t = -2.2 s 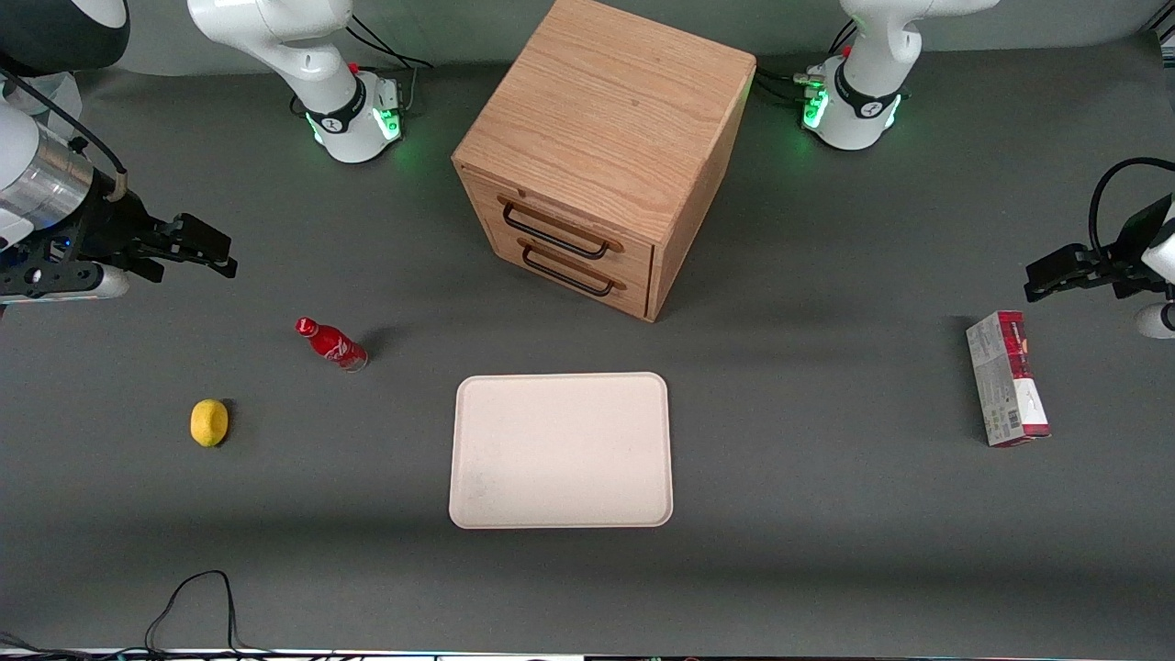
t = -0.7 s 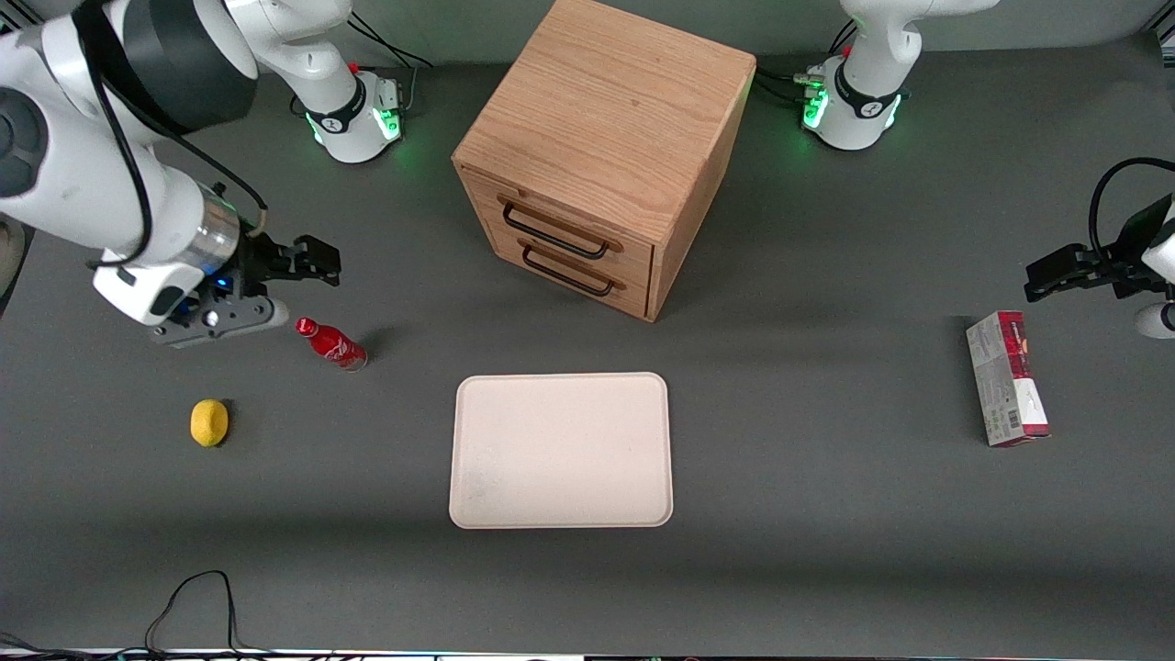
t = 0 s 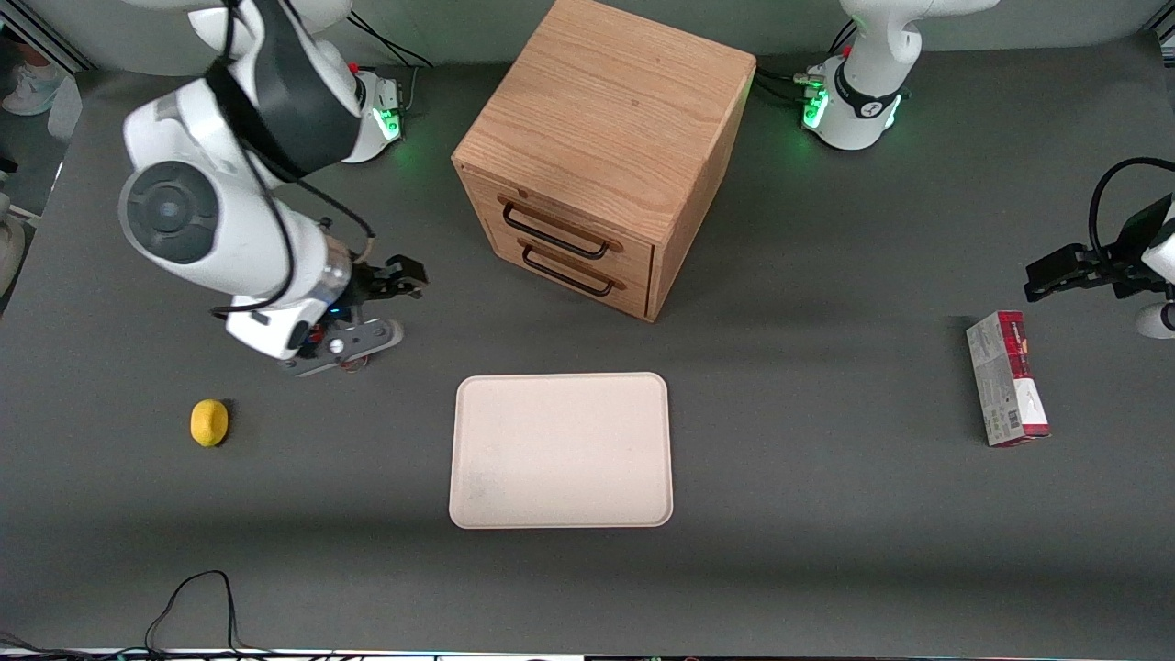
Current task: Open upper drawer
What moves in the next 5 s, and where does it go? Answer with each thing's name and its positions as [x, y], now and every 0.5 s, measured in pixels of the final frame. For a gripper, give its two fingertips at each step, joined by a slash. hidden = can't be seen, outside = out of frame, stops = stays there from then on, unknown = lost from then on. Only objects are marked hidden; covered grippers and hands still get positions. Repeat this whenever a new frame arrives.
gripper: [358, 313]/[419, 291] [443, 292]/[499, 261] [456, 308]/[505, 270] [484, 295]/[530, 253] [511, 277]/[552, 233] [512, 284]/[550, 239] [514, 285]/[550, 240] [503, 298]/[537, 251] [512, 290]/[546, 242] stops

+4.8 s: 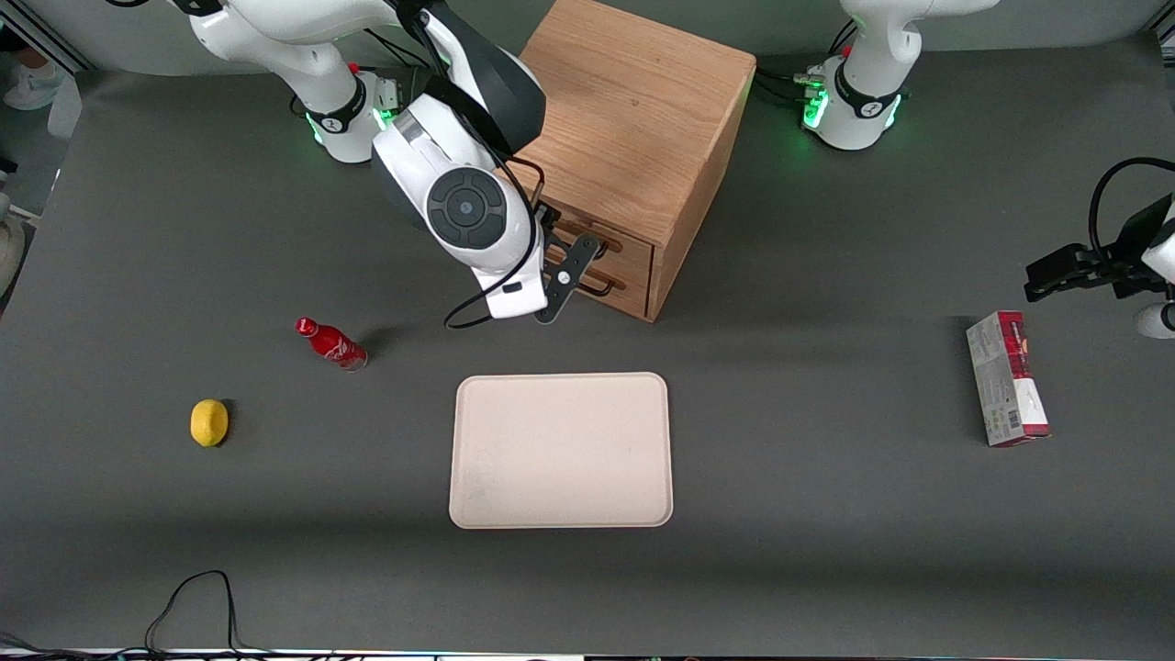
wooden upper drawer with black handle: [597, 158] [597, 158] [597, 158] [595, 161] [587, 174] [580, 187] [580, 188] [580, 190] [579, 191] [578, 193] [573, 202]
gripper: [515, 285]/[546, 235] [524, 277]/[554, 228] [529, 285]/[559, 236] [532, 292]/[558, 243] [512, 312]/[538, 261] [499, 322]/[525, 272] [505, 320]/[531, 269] [505, 323]/[532, 271] [507, 326]/[533, 274] [510, 333]/[537, 282] [510, 339]/[537, 288]

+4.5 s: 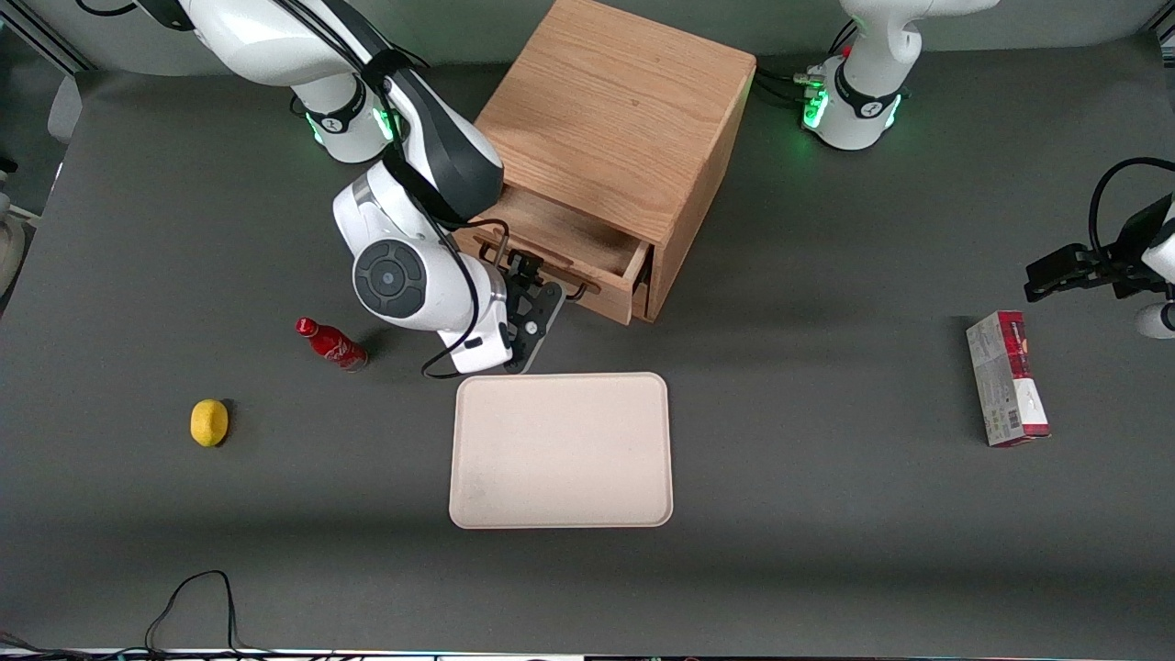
wooden upper drawer with black handle: [578, 193] [573, 202] [568, 210] [561, 222] [552, 238] [546, 249] [541, 260] [535, 270] [530, 279] [525, 289] [521, 296]
gripper: [510, 333]/[537, 281] [511, 338]/[537, 287] [500, 354]/[528, 303] [491, 369]/[520, 318] [478, 389]/[509, 339] [472, 403]/[504, 353] [468, 415]/[499, 365] [459, 424]/[491, 375] [452, 435]/[485, 385] [441, 444]/[475, 394] [437, 449]/[472, 400]

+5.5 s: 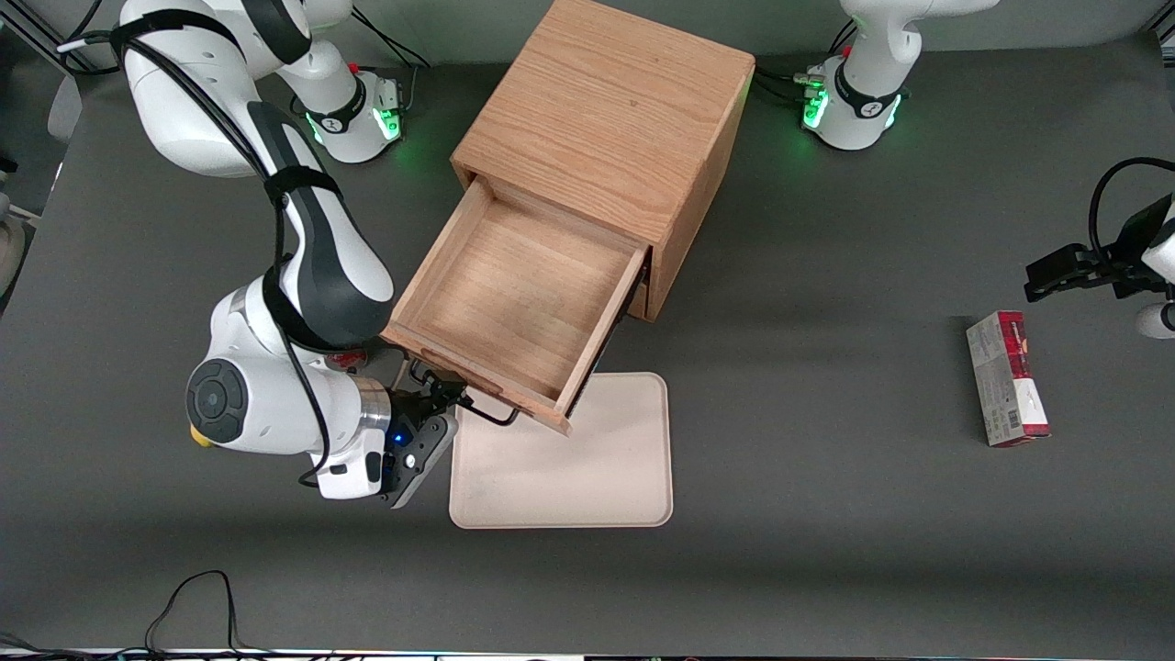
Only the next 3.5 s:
gripper: [432, 452]/[467, 403] [430, 451]/[466, 402] [413, 458]/[452, 407] [401, 446]/[440, 393] [366, 383]/[409, 324] [284, 277]/[346, 237] [208, 255]/[270, 239] [174, 277]/[237, 266]

